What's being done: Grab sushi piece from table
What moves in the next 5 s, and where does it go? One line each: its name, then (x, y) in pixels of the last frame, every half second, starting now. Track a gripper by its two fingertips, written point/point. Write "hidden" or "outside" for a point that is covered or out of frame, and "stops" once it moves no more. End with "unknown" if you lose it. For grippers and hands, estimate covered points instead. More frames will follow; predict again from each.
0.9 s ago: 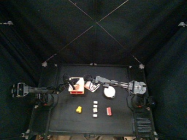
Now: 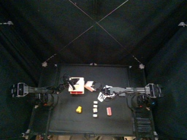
left gripper: (79, 79)/(79, 78) (80, 79)/(79, 79) (80, 81)/(80, 80) (81, 82)/(80, 82) stops
right gripper: (96, 94)/(101, 87) (98, 99)/(102, 91) (98, 103)/(100, 93) (97, 104)/(98, 95) (96, 105)/(96, 97) (95, 105)/(96, 97) (95, 105)/(96, 97) (95, 105)/(96, 98) (95, 105)/(96, 99) (95, 104)/(96, 101) (95, 103)/(96, 100)

